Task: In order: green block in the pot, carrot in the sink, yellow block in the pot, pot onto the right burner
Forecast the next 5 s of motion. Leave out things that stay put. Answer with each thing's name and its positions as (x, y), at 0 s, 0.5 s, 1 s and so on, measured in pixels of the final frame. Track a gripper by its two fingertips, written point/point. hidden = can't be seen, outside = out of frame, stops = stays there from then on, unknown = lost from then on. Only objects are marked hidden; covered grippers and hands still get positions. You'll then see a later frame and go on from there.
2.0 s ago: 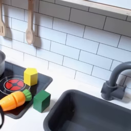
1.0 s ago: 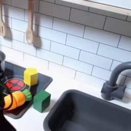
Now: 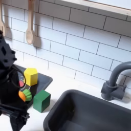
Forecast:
gripper: outside/(19, 129) (8, 114)/(27, 122) (13, 113)/(31, 120) (14, 108)/(31, 116) (20, 107)/(36, 115) (26, 108)/(41, 116) (26, 105)/(41, 112) (27, 102)/(42, 109) (29, 101)/(44, 108) (35, 101)/(49, 107) (39, 102)/(47, 105)

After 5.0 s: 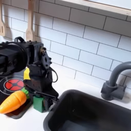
green block: (42, 101) (38, 96) (30, 76) (12, 67) hidden hidden hidden hidden hidden hidden hidden
gripper: (39, 102)/(47, 105) (39, 98)/(46, 101) (31, 78)/(39, 80) (11, 68)/(20, 69) outside/(4, 62) outside outside outside outside outside outside/(2, 50)

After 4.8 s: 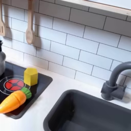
orange toy carrot: (15, 101) (15, 101) (15, 101) (15, 101) (15, 101) (15, 101) (16, 102) (17, 100) (26, 95) (36, 89) (46, 86)
gripper: outside outside/(7, 51) outside/(12, 61) outside/(15, 74) (2, 85)/(17, 89) (9, 96)/(23, 100) (12, 103)/(26, 109) (13, 99)/(27, 105) (21, 97)/(31, 101) (35, 91)/(45, 96) (49, 82)/(60, 88)

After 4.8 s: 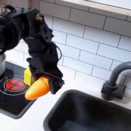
orange toy carrot: (41, 86) (54, 86) (64, 90) (70, 105) (74, 128) stops
gripper: (44, 84)/(54, 89) (57, 82)/(67, 89) (71, 84)/(81, 92) (74, 82)/(86, 92) (71, 80)/(85, 90) (50, 79)/(65, 87) (31, 81)/(46, 87) (17, 83)/(33, 87) (14, 82)/(30, 85) (15, 77)/(29, 80) (20, 77)/(34, 79)

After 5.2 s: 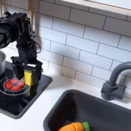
yellow block: (31, 77) (30, 76) (28, 75) (20, 66) (12, 59) hidden hidden hidden hidden hidden hidden
gripper: (22, 77)/(36, 80) (22, 78)/(35, 81) (23, 78)/(32, 80) (17, 70)/(26, 71) (4, 61)/(14, 62) outside outside outside outside outside outside

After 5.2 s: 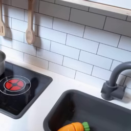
green block: hidden hidden hidden hidden hidden hidden hidden hidden (5, 72) (11, 75) (14, 78)
yellow block: hidden hidden hidden hidden hidden hidden hidden hidden (0, 68) (2, 72) (3, 75)
silver pot: (1, 63) (1, 63) (1, 63) (1, 63) (1, 63) (1, 63) (1, 63) (2, 64) (3, 69) (8, 74) (11, 77)
gripper: outside outside outside/(1, 60) outside/(3, 62) outside/(5, 66) outside/(2, 69) (0, 70)/(1, 70) (2, 71)/(3, 71) (15, 74)/(15, 74) (24, 77)/(24, 78) (26, 82)/(28, 83)

